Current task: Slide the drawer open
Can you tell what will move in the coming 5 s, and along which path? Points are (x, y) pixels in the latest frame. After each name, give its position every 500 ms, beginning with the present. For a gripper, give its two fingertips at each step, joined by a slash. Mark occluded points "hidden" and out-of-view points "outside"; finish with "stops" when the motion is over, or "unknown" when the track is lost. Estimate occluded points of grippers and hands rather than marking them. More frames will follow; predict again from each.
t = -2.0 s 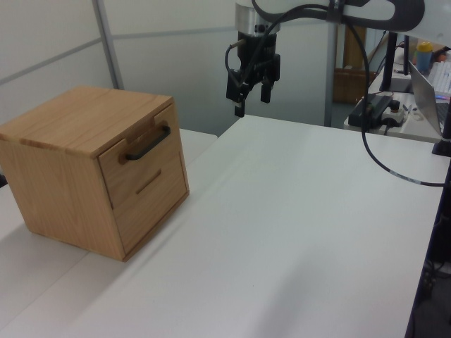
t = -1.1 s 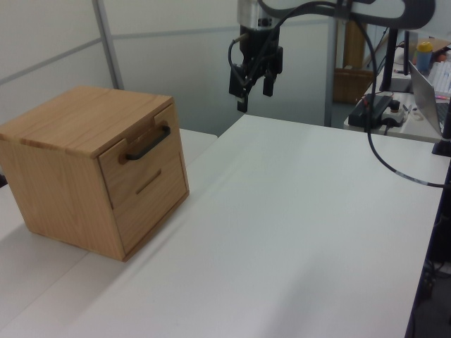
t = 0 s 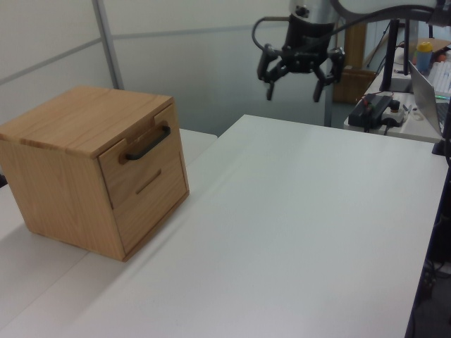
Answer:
wooden drawer with black handle: (108, 146) (108, 146) (108, 146) (108, 146) (108, 146) (108, 146) (108, 146) (112, 147) (119, 148) (134, 151) (136, 152)
gripper: (314, 99)/(271, 97) (271, 102)/(234, 80) (210, 117)/(181, 88) (182, 140)/(157, 112) (172, 152)/(148, 125) (168, 157)/(149, 137) (163, 157)/(149, 144) (157, 150)/(152, 146) (167, 151)/(162, 148) (188, 152)/(182, 149) (203, 151)/(198, 149)

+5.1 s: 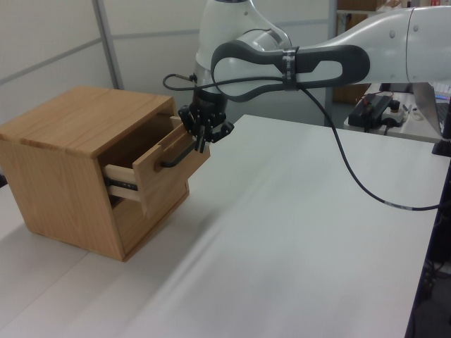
wooden drawer with black handle: (137, 152) (137, 152) (136, 152) (142, 154) (153, 156) (171, 161) (176, 162) stops
gripper: (203, 150)/(199, 148) (202, 151)/(182, 140) (202, 157)/(178, 145) (193, 154)/(187, 151) (207, 156)/(202, 154) (231, 160)/(226, 159) (239, 153)/(234, 152) (248, 132)/(236, 129) (260, 113)/(228, 116) (264, 111)/(238, 126) (266, 116)/(246, 134)

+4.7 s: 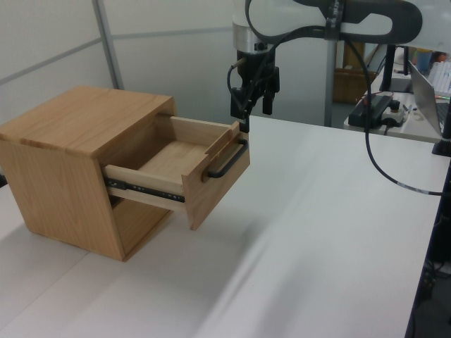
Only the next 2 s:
gripper: (267, 114)/(246, 131) (266, 117)/(245, 135) (269, 119)/(250, 137) (272, 122)/(252, 140) (271, 123)/(252, 141)

